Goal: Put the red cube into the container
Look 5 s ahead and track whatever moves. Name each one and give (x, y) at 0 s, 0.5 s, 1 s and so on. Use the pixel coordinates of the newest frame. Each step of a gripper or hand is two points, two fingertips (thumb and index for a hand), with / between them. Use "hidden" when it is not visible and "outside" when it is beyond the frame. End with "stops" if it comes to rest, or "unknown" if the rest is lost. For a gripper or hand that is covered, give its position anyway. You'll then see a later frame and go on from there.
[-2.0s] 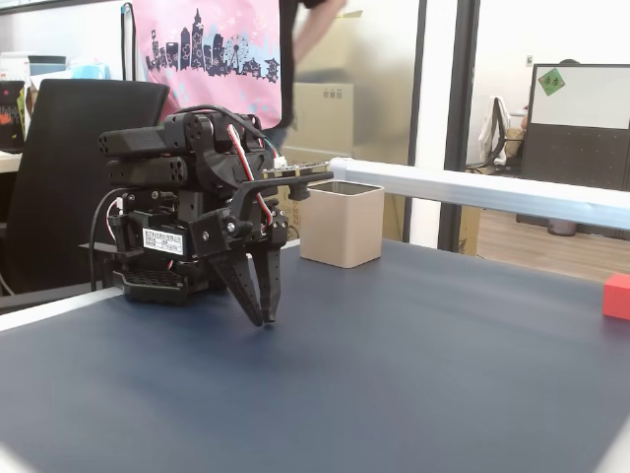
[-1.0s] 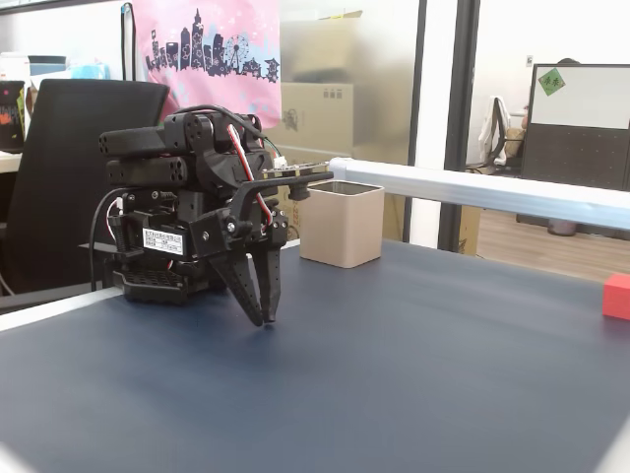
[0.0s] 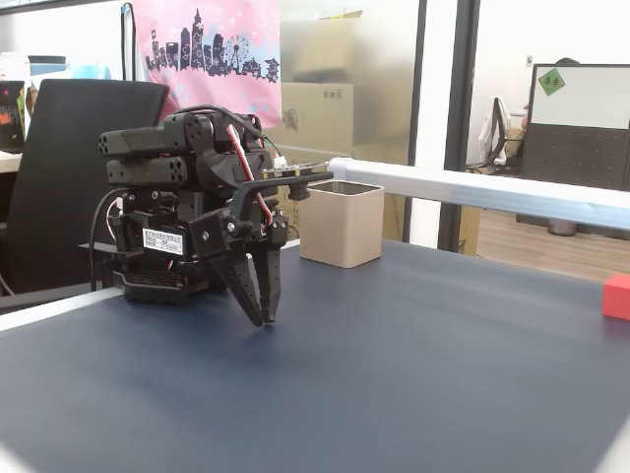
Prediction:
black robot gripper: (260, 324)/(270, 320) (260, 324)/(270, 320) (260, 324)/(274, 319) (312, 298)/(323, 294) (391, 238)/(400, 234) (479, 221)/(487, 216) (544, 248)/(551, 233) (577, 277)/(579, 250) (591, 300)/(589, 270) (605, 317)/(600, 283) (622, 309)/(614, 277)

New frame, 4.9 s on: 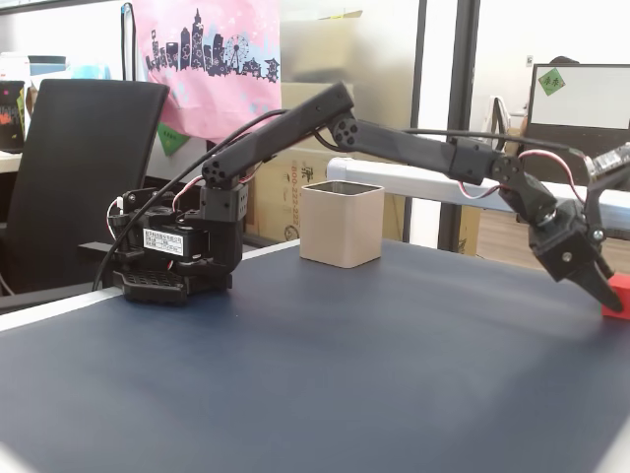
red cube: (623, 297) (623, 297) (628, 299) (618, 294) (533, 238) (448, 183) (389, 154) (369, 164) (349, 174) (345, 176) (344, 175)
black robot gripper: (620, 309)/(612, 277) (627, 306)/(620, 276) (628, 304)/(628, 280) (615, 297)/(610, 273) (531, 239)/(524, 222) (446, 181)/(438, 171) (388, 151)/(379, 144) (370, 163)/(358, 154) (352, 174)/(337, 164) (349, 175)/(331, 166) (351, 174)/(329, 165)

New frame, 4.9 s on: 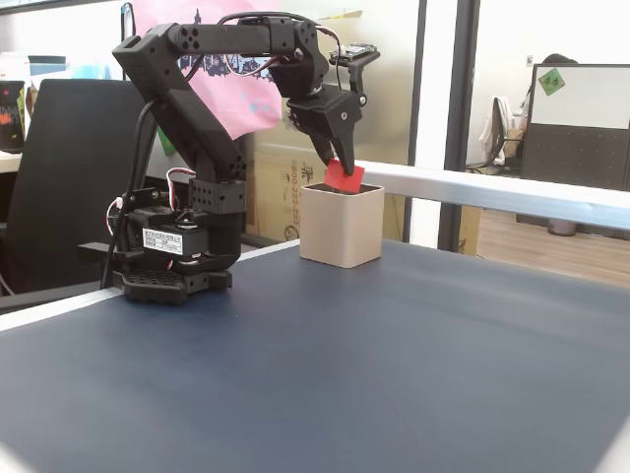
black robot gripper: (350, 174)/(329, 166) (351, 173)/(330, 165) (353, 174)/(323, 166) (355, 174)/(321, 167) (358, 174)/(327, 168) (381, 180)/(364, 175) (393, 203)/(391, 199) (306, 283)/(314, 279) (273, 312)/(283, 308) (257, 325)/(268, 322) (254, 326)/(264, 322)
hand on the right: outside outside outside outside outside outside outside outside outside (338, 122)/(345, 125) (329, 128)/(333, 132)

